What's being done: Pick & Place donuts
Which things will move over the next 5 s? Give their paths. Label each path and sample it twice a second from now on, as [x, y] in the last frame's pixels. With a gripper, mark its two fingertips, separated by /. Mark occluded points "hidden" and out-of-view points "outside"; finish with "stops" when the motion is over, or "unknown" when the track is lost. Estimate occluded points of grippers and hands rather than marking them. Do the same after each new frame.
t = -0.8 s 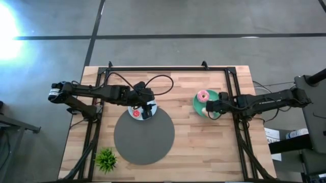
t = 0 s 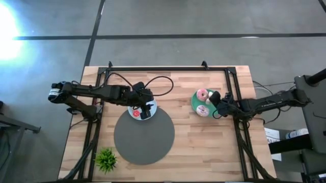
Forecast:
green plate: [205, 103] [204, 102] [203, 102] [202, 101] stops
large pink donut: [202, 95] [201, 95] [199, 95] [197, 94] stops
lilac striped donut: [203, 111] [203, 111] [203, 110] [201, 109] [200, 108] [198, 107] hidden hidden hidden hidden [198, 105]
robot's left gripper: [152, 98]/[153, 104] [152, 97]/[154, 103] [152, 97]/[154, 103] [152, 97]/[154, 103] [152, 97]/[153, 104] [151, 98]/[152, 104] [150, 98]/[151, 104] [150, 98]/[151, 104] [149, 98]/[151, 104] [150, 106]/[150, 112] [138, 107]/[138, 111]
robot's right gripper: [210, 99]/[210, 99] [211, 103]/[211, 103] [215, 103]/[218, 104] [216, 103]/[218, 104] [212, 104]/[215, 106] [203, 101]/[206, 102] [197, 109]/[200, 109] [196, 111]/[199, 110] [191, 105]/[194, 105] [184, 115]/[186, 114] [194, 108]/[194, 107]

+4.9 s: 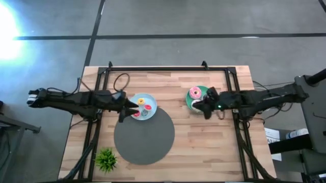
robot's left gripper: [138, 105]/[139, 110] [135, 109]/[134, 113] [131, 107]/[130, 112] [128, 107]/[127, 111] [128, 106]/[127, 110] [128, 106]/[127, 112] stops
robot's right gripper: [192, 107]/[193, 106] [200, 107]/[200, 105] [203, 110]/[202, 109] [203, 109]/[203, 108] [203, 109]/[203, 108] [203, 109]/[203, 108] [203, 110]/[203, 108] [203, 110]/[203, 108] [203, 110]/[202, 108] [208, 118]/[207, 115] [208, 117]/[207, 115]

